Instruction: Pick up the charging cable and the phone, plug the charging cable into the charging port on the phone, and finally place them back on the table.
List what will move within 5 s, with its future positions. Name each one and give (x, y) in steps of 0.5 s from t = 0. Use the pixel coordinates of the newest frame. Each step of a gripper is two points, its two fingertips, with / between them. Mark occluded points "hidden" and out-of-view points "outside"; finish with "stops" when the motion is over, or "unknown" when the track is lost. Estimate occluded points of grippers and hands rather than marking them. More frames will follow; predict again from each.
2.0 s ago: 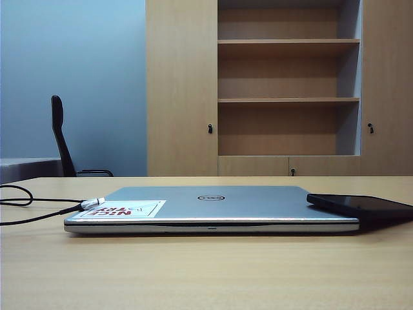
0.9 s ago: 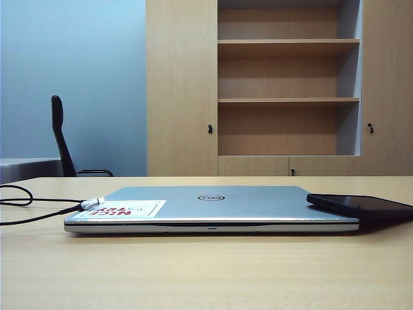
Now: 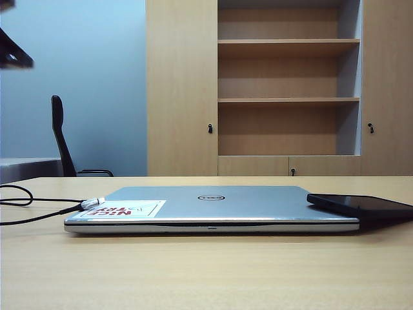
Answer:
robot's left gripper: (30, 62)/(33, 62) (58, 106)/(60, 106) (47, 143)/(49, 144) (34, 143)/(61, 164) (49, 175)/(71, 200) (55, 183)/(75, 211) (36, 176)/(58, 202) (47, 174)/(66, 209) (48, 191)/(64, 227) (55, 193)/(73, 229) (57, 191)/(74, 227)

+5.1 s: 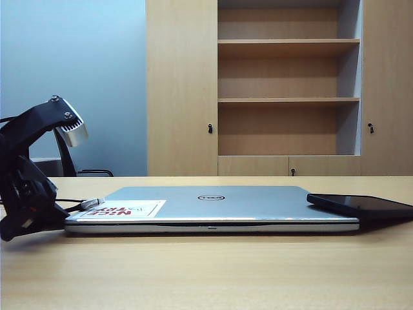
black charging cable: (46, 207) (46, 207) (46, 207) (43, 198) (38, 176) (43, 151) (46, 155) (45, 171) (52, 184) (57, 187) (57, 187)
robot's left gripper: (57, 190)/(75, 227) (60, 192)/(76, 225) (63, 194)/(79, 226) (69, 213)/(71, 217) (78, 161)/(81, 162) (83, 126)/(86, 125) (109, 132)/(112, 131) (107, 147)/(110, 146) (119, 165)/(122, 165) (134, 164)/(137, 163) (134, 164)/(137, 163)
robot's right gripper: outside outside outside outside outside outside outside (374, 61)/(376, 62) (396, 104)/(397, 104) (411, 128)/outside (388, 141)/outside

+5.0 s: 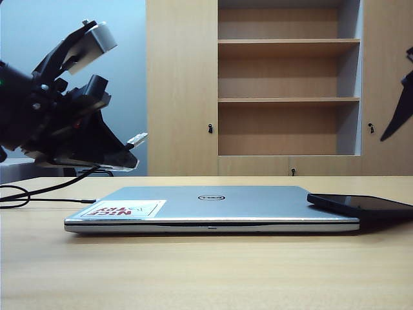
black phone: (363, 206) (363, 206) (363, 206) (358, 204) (354, 200) (339, 183) (347, 166) (369, 145) (396, 159) (407, 204) (405, 205)
robot's right gripper: (388, 139)/outside (371, 168)/outside (368, 183)/(407, 233) (350, 180)/(384, 228) (355, 185)/(382, 223) (363, 185)/(366, 191) (366, 164)/(370, 169) (377, 122)/(383, 126) outside outside outside

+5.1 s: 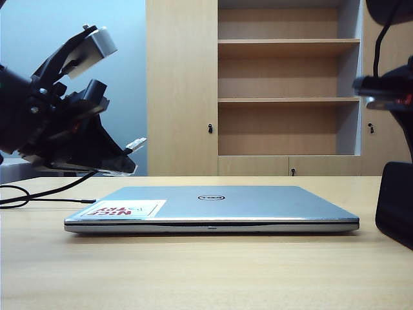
black charging cable: (57, 190) (59, 195) (70, 209) (83, 222) (86, 217) (86, 216) (87, 214) (87, 213) (87, 213) (87, 213) (89, 217)
black phone: (405, 205) (380, 172) (317, 140) (255, 131) (237, 140) (215, 147) (212, 146) (210, 145) (205, 142) (203, 140) (203, 138)
robot's left gripper: (132, 169)/(135, 169) (130, 175)/(133, 174) (155, 192)/(158, 191) (174, 217)/(178, 215) (186, 196)/(190, 193) (186, 196)/(190, 193) (188, 190)/(192, 187) (188, 190)/(192, 187) (189, 188)/(193, 185) (189, 187)/(193, 184) (184, 184)/(206, 164)
robot's right gripper: outside outside (285, 130)/(289, 133) (251, 125)/(254, 129) (236, 135)/(238, 140) (211, 139)/(212, 144) (210, 140)/(212, 145) (208, 139)/(210, 144) (203, 135)/(204, 140) (200, 134)/(202, 139) (197, 136)/(199, 141)

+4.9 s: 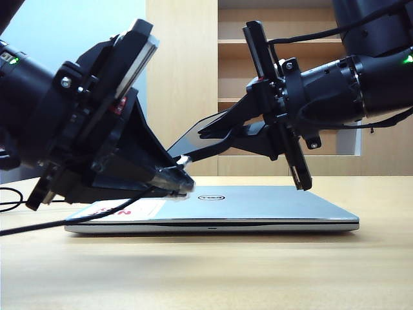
black charging cable: (87, 214) (95, 228) (119, 223) (163, 240) (174, 247) (178, 249) stops
black phone: (201, 138) (213, 139) (270, 143) (352, 158) (373, 176) (383, 192) (384, 203) (382, 212) stops
robot's left gripper: (189, 188)/(194, 184) (181, 184)/(214, 153) (183, 146)/(187, 143) (124, 133)/(126, 132) (120, 137)/(122, 136) (120, 137)/(122, 136) (120, 137)/(122, 136) (119, 118)/(122, 117) (100, 121)/(103, 120) (95, 134)/(97, 133) (92, 144)/(94, 143)
robot's right gripper: (198, 134)/(200, 139) (212, 134)/(214, 138) (267, 139)/(269, 143) (344, 157)/(347, 160) (379, 184)/(382, 187) (377, 193)/(384, 200) (393, 180)/outside (410, 80)/(411, 80) outside outside outside

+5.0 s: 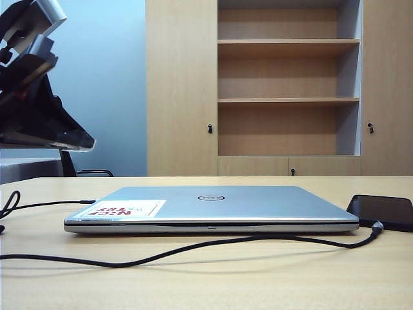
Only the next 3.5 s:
robot's left gripper: (92, 144)/(94, 143) (89, 142)/(91, 141) outside outside stops

